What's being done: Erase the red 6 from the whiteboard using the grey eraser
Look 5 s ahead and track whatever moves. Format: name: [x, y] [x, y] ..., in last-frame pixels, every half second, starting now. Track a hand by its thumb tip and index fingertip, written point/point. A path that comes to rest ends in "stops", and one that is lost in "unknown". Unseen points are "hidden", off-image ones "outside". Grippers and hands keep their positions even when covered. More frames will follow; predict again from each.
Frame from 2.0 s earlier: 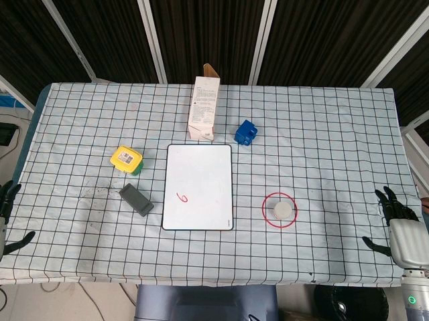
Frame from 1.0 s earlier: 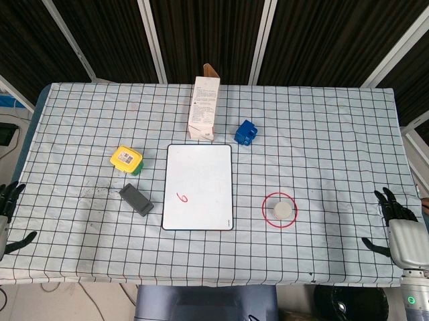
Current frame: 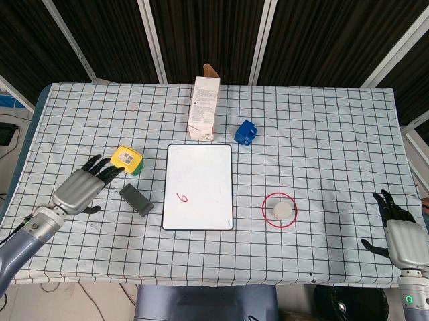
grey eraser: [136, 200] [136, 200] [136, 200] [136, 200] [136, 202] [136, 203] [136, 203] [136, 203] [145, 199] [172, 175] [182, 182]
left robot hand: [100, 208]/[124, 169] [123, 208]/[142, 180] [127, 211]/[147, 187] [126, 211]/[144, 189] [127, 209]/[144, 190] [129, 211]/[144, 193] [128, 209]/[142, 193] [129, 210]/[143, 194] [137, 206]/[151, 190] [164, 183]/[176, 166] [174, 190]/[189, 173]

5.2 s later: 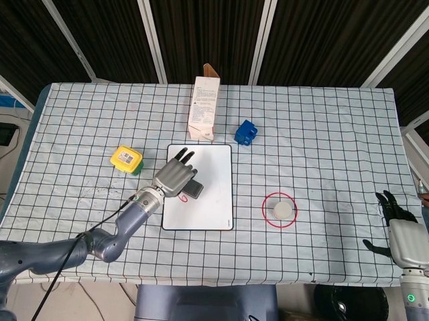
grey eraser: [186, 185] [185, 191] [183, 201] [184, 201] [184, 193] [184, 183] [165, 191] [123, 205] [109, 206] [111, 201] [113, 199]
left robot hand: [178, 193]/[194, 175] [178, 198]/[192, 181] [175, 208]/[191, 192] [175, 209]/[192, 192] [176, 201]/[191, 184] [177, 191]/[190, 174] [158, 200]/[171, 182] [115, 214]/[128, 195] [102, 217]/[112, 197] [107, 211]/[115, 193] [108, 213]/[122, 185]

